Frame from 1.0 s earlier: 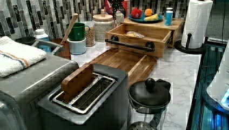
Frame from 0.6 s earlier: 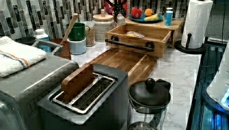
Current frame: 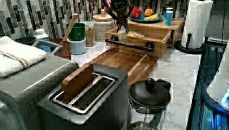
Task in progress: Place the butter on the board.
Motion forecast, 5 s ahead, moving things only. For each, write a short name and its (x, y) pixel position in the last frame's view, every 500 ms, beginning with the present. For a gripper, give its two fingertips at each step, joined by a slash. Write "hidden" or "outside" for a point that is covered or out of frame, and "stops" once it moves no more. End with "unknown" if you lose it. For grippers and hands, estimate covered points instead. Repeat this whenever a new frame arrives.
stick of butter: (122, 33) (128, 43) (123, 48) (111, 49) (112, 54) (119, 67) (122, 72) (123, 75) (122, 78) stops
robot gripper: (119, 34)/(127, 34) (125, 43)/(134, 44) (120, 47)/(128, 49) (108, 49)/(116, 52) (109, 54)/(116, 56) (116, 69)/(124, 71) (119, 73)/(128, 75) (115, 73)/(129, 76) (110, 72)/(129, 76) stops

